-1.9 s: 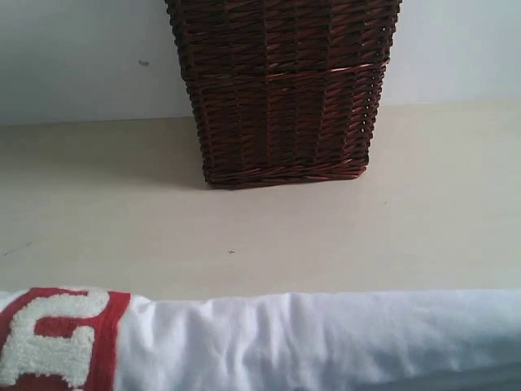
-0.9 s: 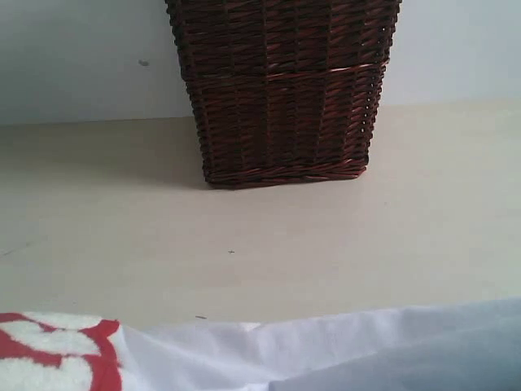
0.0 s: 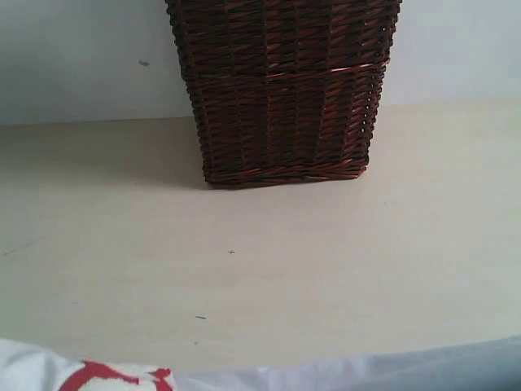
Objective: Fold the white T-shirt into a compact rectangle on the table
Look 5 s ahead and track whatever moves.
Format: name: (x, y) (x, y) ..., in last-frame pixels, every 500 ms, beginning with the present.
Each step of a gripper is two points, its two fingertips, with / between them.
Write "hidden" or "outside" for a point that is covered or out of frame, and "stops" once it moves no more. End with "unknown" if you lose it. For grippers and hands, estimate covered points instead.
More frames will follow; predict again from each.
white T-shirt with red lettering: (277, 378) (231, 345) (206, 293) (193, 292) (193, 292) (193, 292) (193, 292) (193, 292) (194, 291) (195, 291) (210, 283)
robot's right gripper: outside outside outside outside outside outside outside (453, 261)/(452, 238) (469, 265)/(457, 231) (461, 260)/(456, 246) (435, 190)/(435, 188)

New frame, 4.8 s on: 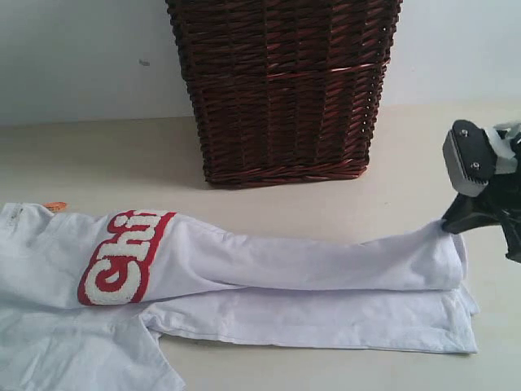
white T-shirt with red lettering: (195, 291) (224, 275) (224, 275) (224, 275) (232, 282) (260, 295) stops
robot's right gripper: (448, 227)/(447, 225) (446, 167)/(447, 165) (447, 164)/(482, 147) (412, 255)/(412, 255) (428, 303)/(428, 303) (487, 255)/(487, 254) (435, 55)/(457, 54) outside outside outside outside

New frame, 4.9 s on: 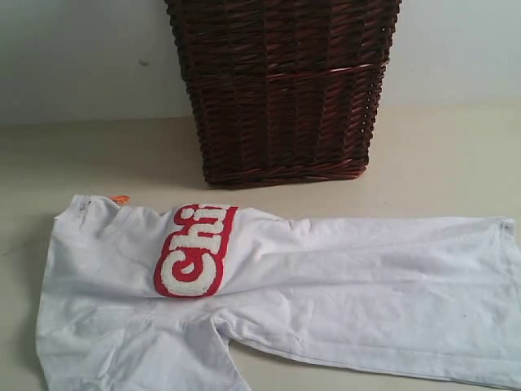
white T-shirt with red lettering: (260, 295) (260, 295) (260, 295) (260, 295) (260, 295) (260, 295) (252, 291) (242, 288) (244, 290) (251, 296) (257, 301)
robot's left gripper: outside outside outside outside/(30, 275) (63, 246)/(72, 270) (138, 220)/(139, 229) (108, 214)/(108, 214) (98, 149)/(99, 150) (117, 354)/outside outside outside

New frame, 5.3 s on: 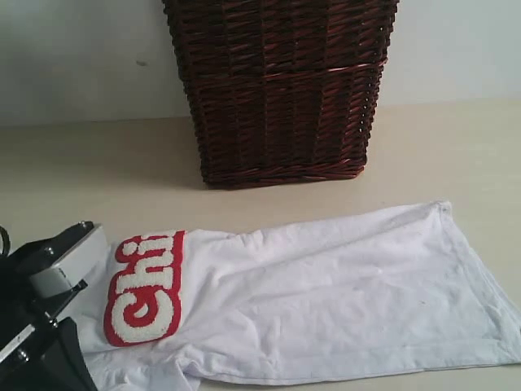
white T-shirt with red lettering: (260, 305) (254, 299) (247, 293) (243, 289) (243, 289) (243, 289) (243, 289) (243, 289) (243, 289) (243, 289) (233, 294)
robot's left gripper: outside (113, 322)/(112, 323) (89, 235)/(91, 237) (118, 229)/(123, 245) (149, 260)/(157, 286) (111, 223)/(125, 249) (16, 256)/(36, 277) outside/(55, 249) outside/(56, 272) (53, 276)/(76, 281) (42, 281)/(50, 283)

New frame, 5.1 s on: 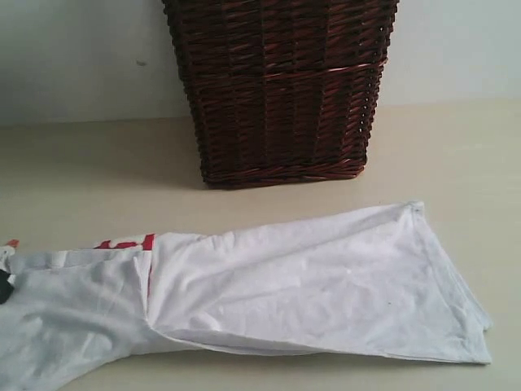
white T-shirt with red lettering: (231, 296) (195, 294) (170, 290) (184, 274) (197, 261) (189, 267) (139, 277) (121, 275) (104, 272) (91, 265) (153, 253)
robot's left gripper: (23, 287)/(31, 290) outside outside outside (199, 176)/(205, 184) (83, 136)/(90, 141) outside outside outside outside (168, 163)/(176, 168)

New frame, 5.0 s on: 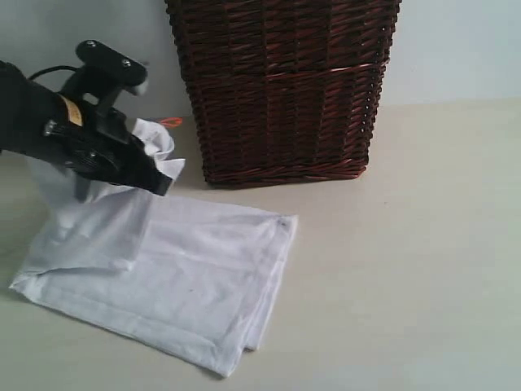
white T-shirt with red lettering: (153, 253) (212, 275) (212, 270) (219, 280) (229, 288) (230, 283) (228, 282) (228, 283) (228, 283) (213, 297) (203, 307)
robot's left gripper: (168, 163)/(176, 168) (233, 182)/(275, 203) (151, 103)/(213, 143) (182, 209)/(201, 227) (222, 276)/(230, 283) (176, 223)/(185, 228) (176, 227)/(204, 243) (161, 199)/(193, 237) (155, 186)/(155, 186) (163, 280)/(163, 280) (131, 191)/(131, 191)

